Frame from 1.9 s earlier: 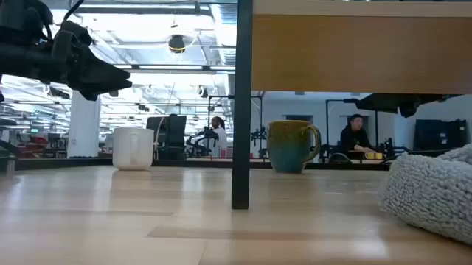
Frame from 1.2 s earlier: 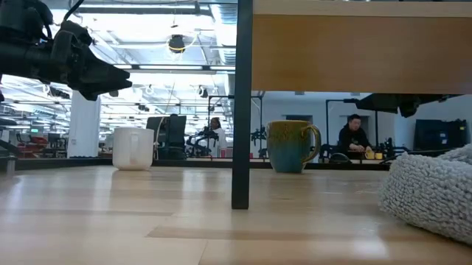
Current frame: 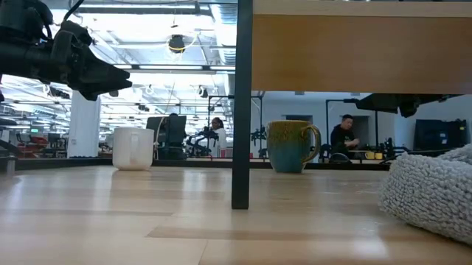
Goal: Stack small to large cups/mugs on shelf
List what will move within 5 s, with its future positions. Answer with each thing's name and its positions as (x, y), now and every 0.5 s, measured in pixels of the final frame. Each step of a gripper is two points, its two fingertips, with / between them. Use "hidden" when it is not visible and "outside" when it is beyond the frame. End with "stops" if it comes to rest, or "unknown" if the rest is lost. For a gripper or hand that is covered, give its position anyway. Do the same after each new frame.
robot's left gripper: (131, 85)/(129, 78) (131, 85)/(129, 78) (131, 85)/(129, 78) (131, 85)/(129, 78) (131, 85)/(129, 78) (131, 85)/(129, 77) (131, 85)/(129, 77) (132, 81)/(130, 73) (133, 61)/(128, 50) (136, 45)/(131, 34) (146, 49)/(143, 40)

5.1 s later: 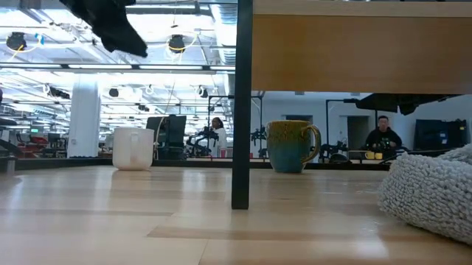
robot's left gripper: (147, 57)/(147, 52) (134, 85)/(137, 87) (132, 112)/(135, 114) (125, 129)/(129, 130) (128, 131)/(132, 130) (126, 142)/(129, 143) stops

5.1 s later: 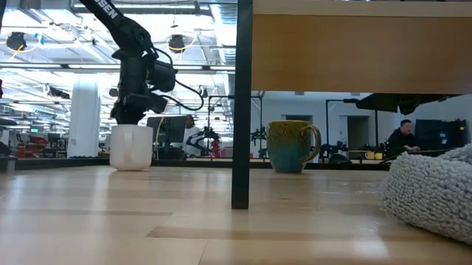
white mug: (131, 147) (154, 114) (189, 62) (218, 26) (242, 6) hidden hidden hidden hidden hidden hidden
robot's left gripper: (129, 142)/(129, 142) (153, 114)/(153, 114) (189, 62)/(189, 62) (211, 35)/(211, 35) (240, 22)/(240, 22) (262, 25)/(262, 25) (278, 13)/(278, 13) (268, 39)/(268, 39) (274, 33)/(275, 33) stops

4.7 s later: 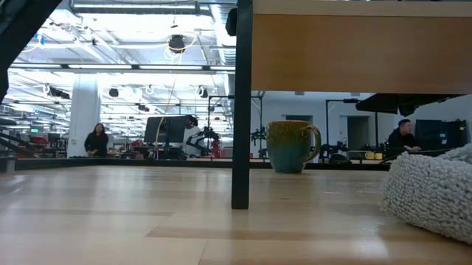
robot's left gripper: (275, 34)/(276, 33) (275, 33)/(276, 32) (273, 36)/(279, 23) (282, 31)/(288, 13) (286, 31)/(288, 13) (294, 32)/(295, 16) (314, 21)/(315, 5) (305, 15)/outside (300, 27)/(302, 11) (295, 29)/(297, 13) (299, 24)/(293, 12)

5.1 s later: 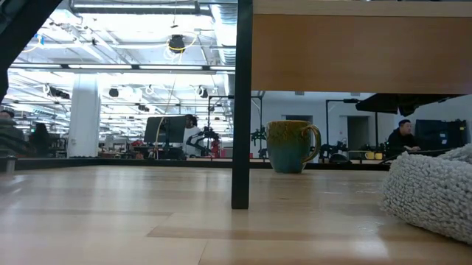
robot's left gripper: (299, 23)/(294, 13) (298, 17)/(297, 17) (299, 18)/(299, 18) (298, 26)/(298, 26) (303, 29)/(303, 29) (307, 30)/(305, 29) (314, 23)/(312, 21) (314, 21)/(312, 19) (320, 41)/(318, 38) (322, 28)/(318, 22) (328, 21)/(321, 16)

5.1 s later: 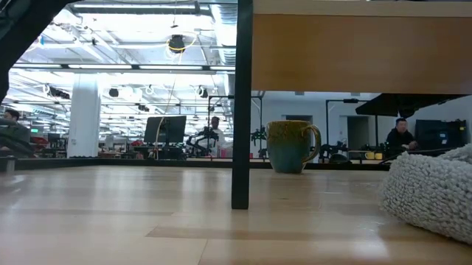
robot's left gripper: (329, 18)/(321, 14) (337, 6)/(327, 3) (336, 11)/(325, 4) (339, 11)/(324, 3) outside outside outside outside outside outside outside
robot's right gripper: (350, 118)/(352, 119) (350, 118)/(352, 119) (350, 118)/(352, 119) (350, 118)/(352, 119) (350, 118)/(352, 119) (350, 118)/(352, 119) (350, 118)/(352, 119) (350, 118)/(352, 119) (350, 117)/(352, 119) (349, 113)/(350, 115) (347, 97)/(347, 100)

